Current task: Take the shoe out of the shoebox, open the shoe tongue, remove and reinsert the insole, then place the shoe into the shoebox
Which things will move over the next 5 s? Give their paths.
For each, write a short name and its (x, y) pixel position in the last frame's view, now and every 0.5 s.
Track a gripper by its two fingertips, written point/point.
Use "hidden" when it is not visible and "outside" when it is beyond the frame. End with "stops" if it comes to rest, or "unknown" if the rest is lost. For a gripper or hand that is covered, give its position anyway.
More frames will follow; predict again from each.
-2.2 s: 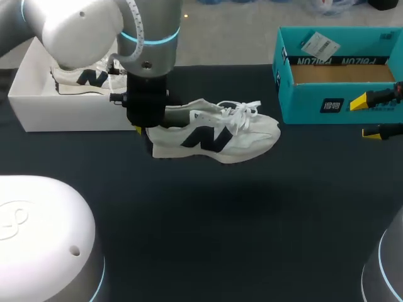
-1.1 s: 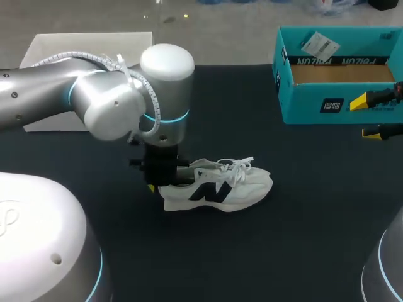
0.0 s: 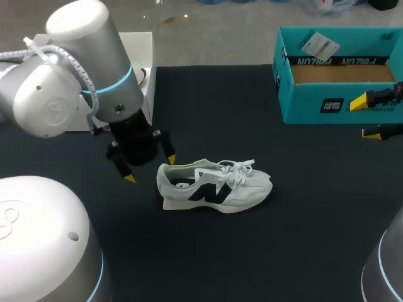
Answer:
robot's left gripper: (168, 164)/(136, 179) (160, 161)/(136, 188) (145, 151)/(134, 185) (142, 151)/(134, 184) (138, 157)/(134, 186) (146, 168)/(146, 192) (159, 174)/(162, 198) (167, 178)/(170, 203) (173, 178)/(175, 202) (175, 178)/(175, 201) (168, 178)/(168, 200)

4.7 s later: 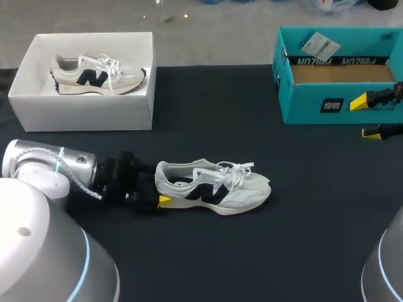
robot's right gripper: (350, 109)/(362, 132) (350, 109)/(362, 132) (350, 109)/(362, 132) (300, 89)/(320, 111) (258, 112)/(287, 129) (222, 122)/(255, 137) (208, 136)/(243, 146) (185, 158)/(221, 162) (184, 171)/(217, 169) (185, 174)/(217, 168) (190, 181)/(219, 173)

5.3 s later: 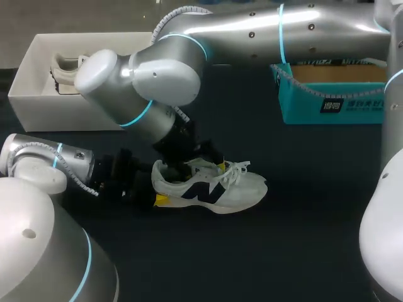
robot's right gripper: (198, 178)/(223, 169) (209, 165)/(216, 163) (229, 159)/(230, 159) (247, 168)/(248, 168) (256, 181)/(257, 181) (248, 181)/(269, 183) (226, 156)/(260, 161) (201, 146)/(237, 148) (189, 153)/(224, 143) (180, 159)/(199, 142) (189, 151)/(189, 150)

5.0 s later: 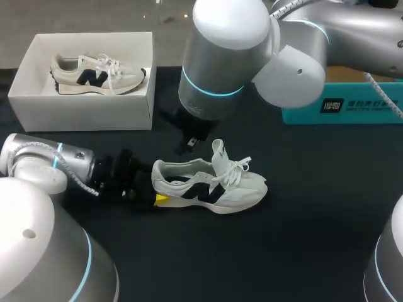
robot's right gripper: (189, 151)/(189, 150) (183, 157)/(183, 157) (180, 158)/(180, 158) (187, 171)/(187, 171) (190, 171)/(190, 171) (195, 182)/(195, 182) (192, 184)/(192, 184) (194, 189)/(194, 189) (196, 191)/(198, 181) (197, 195)/(198, 185) (197, 193)/(198, 191)

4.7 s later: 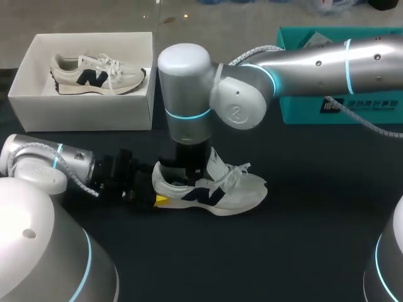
black insole with white logo: (211, 192) (210, 188) (210, 184) (202, 180) (193, 179) (191, 178) (185, 172) (178, 167) (174, 155) (171, 143) (171, 112)
robot's right gripper: (198, 196)/(199, 188) (198, 191)/(198, 190) (199, 175)/(199, 174) (191, 167)/(191, 166) (180, 169)/(180, 164) (182, 171)/(181, 163) (181, 171)/(181, 170) (171, 158)/(171, 157) (162, 136)/(162, 135) (166, 137)/(166, 137) (165, 95)/(165, 94)

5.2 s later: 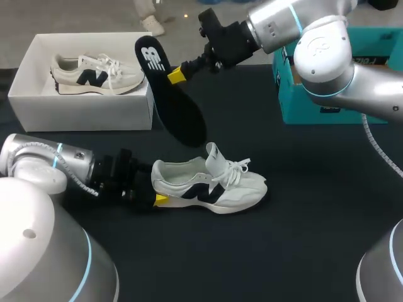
black insole with white logo: (172, 94) (178, 90) (209, 93) (239, 95) (259, 97) (273, 97) (279, 113) (277, 124) stops
robot's left gripper: (169, 178)/(168, 199) (169, 178)/(168, 199) (169, 178)/(168, 199) (169, 178)/(168, 199) (169, 178)/(168, 199) (169, 178)/(168, 199) (169, 178)/(168, 199) (169, 178)/(168, 199) (169, 178)/(168, 199) (165, 177)/(164, 201) (160, 176)/(160, 200)
robot's right gripper: (170, 78)/(170, 78) (177, 76)/(177, 76) (201, 73)/(201, 73) (241, 73)/(241, 73) (271, 82)/(271, 82) (278, 81)/(278, 81) (291, 96)/(291, 96) (282, 108)/(282, 108) stops

